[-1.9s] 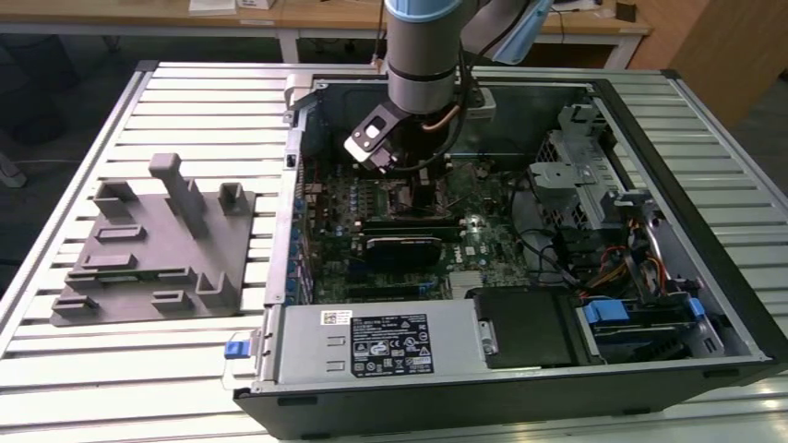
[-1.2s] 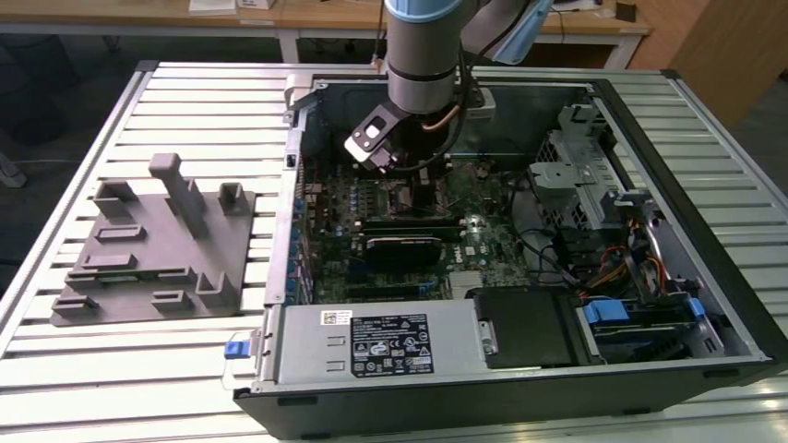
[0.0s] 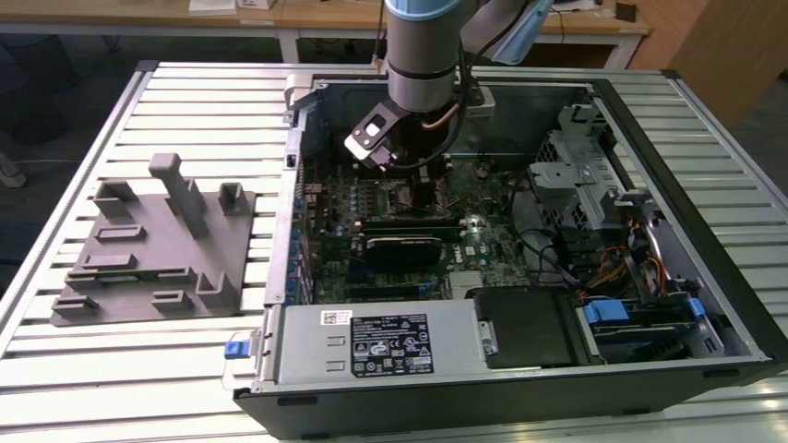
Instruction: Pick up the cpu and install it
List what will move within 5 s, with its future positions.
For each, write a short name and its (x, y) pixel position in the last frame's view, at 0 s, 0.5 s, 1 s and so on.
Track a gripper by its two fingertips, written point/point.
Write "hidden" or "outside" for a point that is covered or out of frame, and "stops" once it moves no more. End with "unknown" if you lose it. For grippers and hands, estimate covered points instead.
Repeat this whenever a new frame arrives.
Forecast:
gripper: (417, 216)/(413, 190) (417, 216)/(413, 190) (417, 215)/(413, 190) (417, 215)/(413, 190) (417, 215)/(413, 190) (417, 216)/(413, 191) (417, 215)/(413, 189) (418, 211)/(414, 185) (418, 206)/(414, 186) (417, 200)/(415, 190) (417, 193)/(416, 193)

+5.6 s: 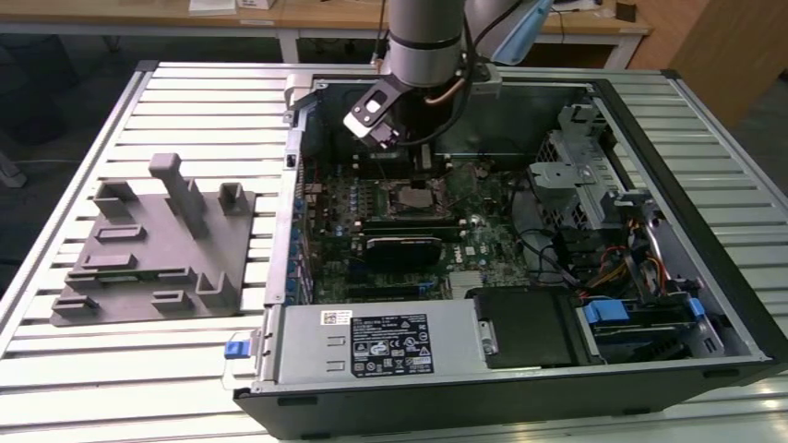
gripper: (417, 192)/(417, 192) (417, 191)/(417, 191) (417, 190)/(417, 189) (417, 189)/(417, 188) (417, 188)/(417, 187) (418, 186)/(418, 186) (418, 184)/(418, 183) (419, 177)/(419, 177) stops

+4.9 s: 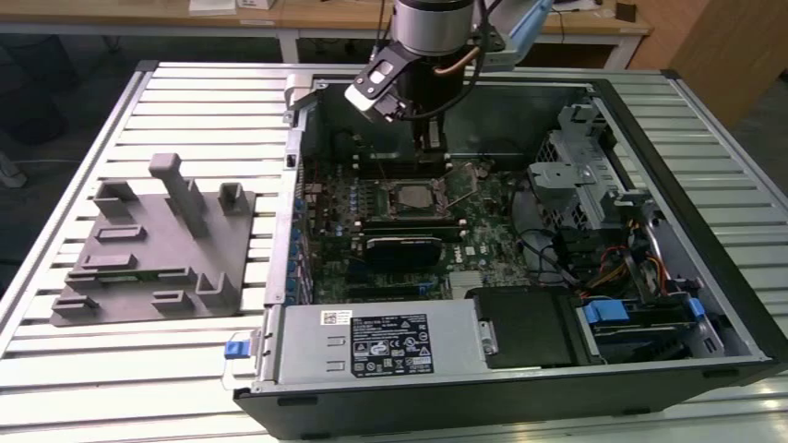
gripper: (423, 177)/(423, 177) (428, 177)/(428, 177) (434, 177)/(434, 176) (440, 177)/(440, 176) (443, 175)/(443, 175) (446, 173)/(446, 173) (449, 172)/(449, 172) (455, 172)/(455, 172) (460, 172)/(460, 172) (464, 172)/(463, 172) (467, 173)/(467, 172)

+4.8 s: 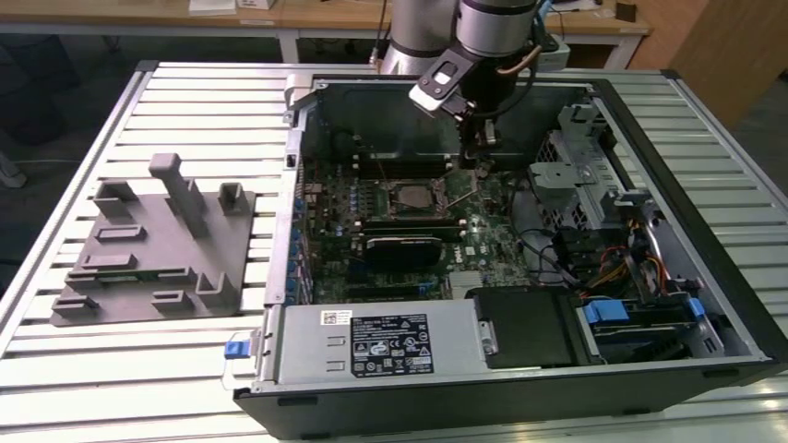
gripper: (466, 173)/(465, 172) (469, 173)/(469, 173) (471, 173)/(471, 173) (474, 174)/(474, 173) (477, 174)/(477, 174) (480, 175)/(480, 174) stops

